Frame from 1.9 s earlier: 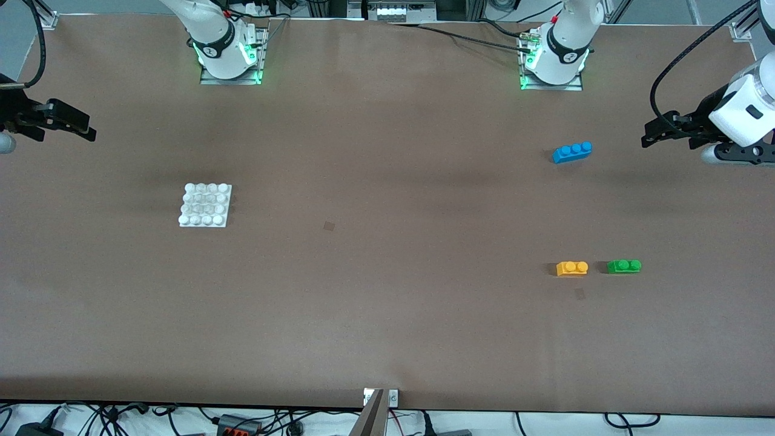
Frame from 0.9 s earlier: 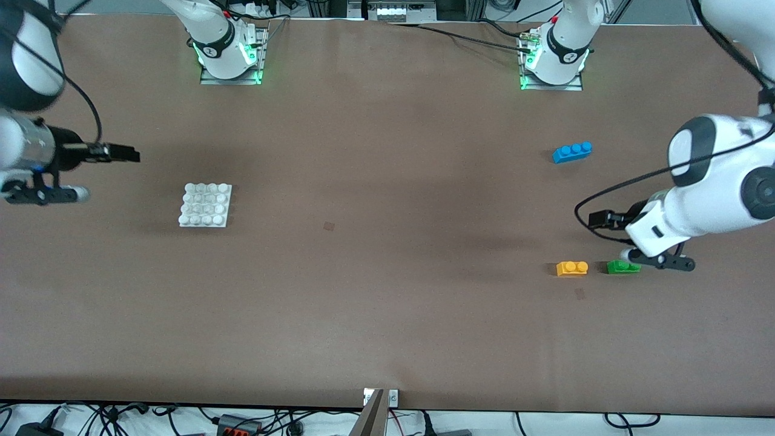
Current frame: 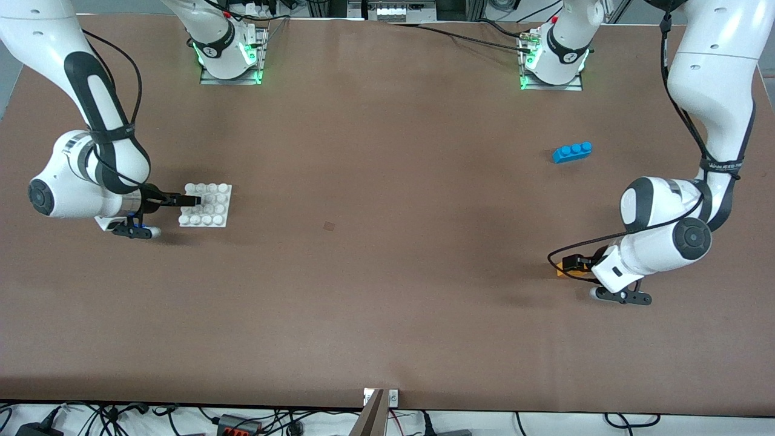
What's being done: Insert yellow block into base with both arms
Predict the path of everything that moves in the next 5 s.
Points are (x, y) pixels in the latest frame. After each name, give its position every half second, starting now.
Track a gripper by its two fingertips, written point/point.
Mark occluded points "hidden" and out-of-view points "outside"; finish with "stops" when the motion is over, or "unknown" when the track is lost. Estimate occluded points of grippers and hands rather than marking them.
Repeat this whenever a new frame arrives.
white studded base: (206, 205) (207, 205) (216, 205) (247, 204) (290, 204) (335, 205) (381, 206) (413, 207) stops
yellow block: (572, 268) (571, 268) (569, 269) (568, 270) (565, 270) (557, 265) (549, 260) (542, 256) (526, 251) (482, 235) hidden
robot's left gripper: (565, 268)/(598, 273) (557, 267)/(588, 269) (555, 266)/(583, 268) (559, 269)/(581, 270) (558, 270)/(580, 271) (540, 258)/(563, 261) (538, 255)/(561, 258) (532, 252)/(555, 255) (527, 250)/(550, 254) (473, 233)/(497, 238) (430, 208)/(453, 215)
robot's right gripper: (172, 197)/(197, 200) (183, 199)/(202, 202) (190, 200)/(206, 201) (221, 201)/(237, 199) (268, 203)/(282, 201) (324, 203)/(339, 202) (373, 202)/(387, 201) (387, 204)/(410, 203) (297, 197)/(333, 194) (126, 178)/(168, 171) (47, 130)/(97, 124)

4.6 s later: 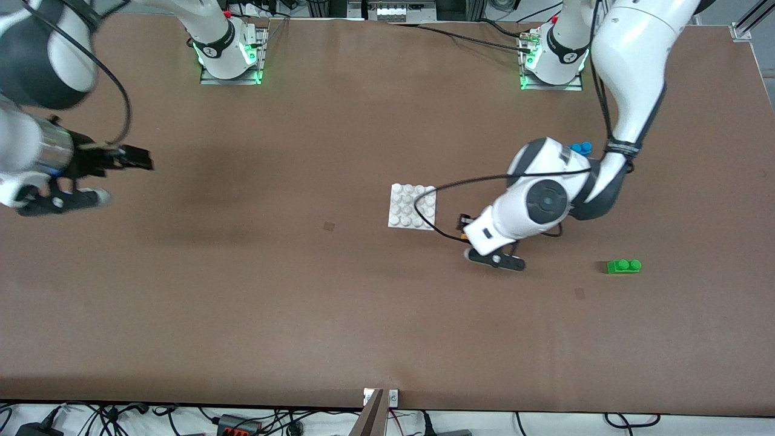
yellow block: (473, 230) hidden hidden hidden hidden (419, 196) stops
robot's left gripper: (464, 229)/(488, 234) (427, 206)/(450, 213) (413, 199)/(435, 205) (415, 192)/(436, 199) (404, 186)/(426, 192) (405, 192)/(426, 199) (405, 192)/(426, 199) (405, 193)/(426, 200) (407, 197)/(429, 201) stops
robot's right gripper: (106, 171)/(149, 164) (44, 128)/(95, 123) (46, 146)/(95, 140) (33, 128)/(79, 130) (25, 132)/(71, 134) (25, 149)/(73, 151) (23, 150)/(72, 152) (28, 146)/(77, 148) stops

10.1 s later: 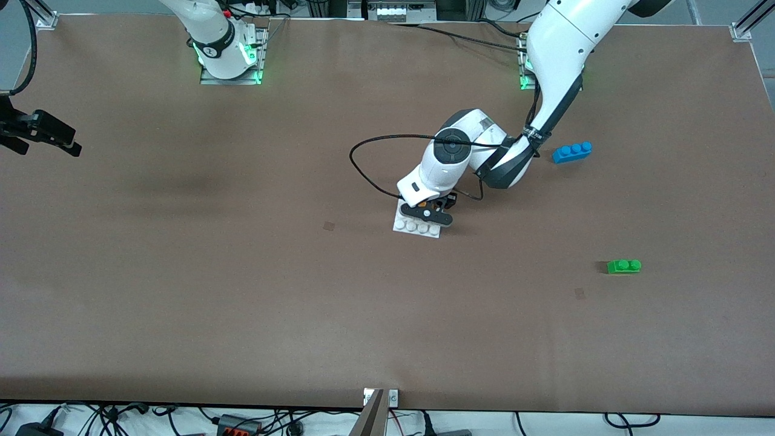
robot's left gripper: (412, 201)/(433, 207) (413, 201)/(434, 206) (413, 194)/(435, 200) (413, 194)/(434, 199) (412, 195)/(438, 201) (436, 201)/(471, 202) (547, 225)/(583, 214) (628, 191)/(671, 180) (626, 180)/(670, 172) (628, 171)/(676, 178) (632, 161)/(679, 156)

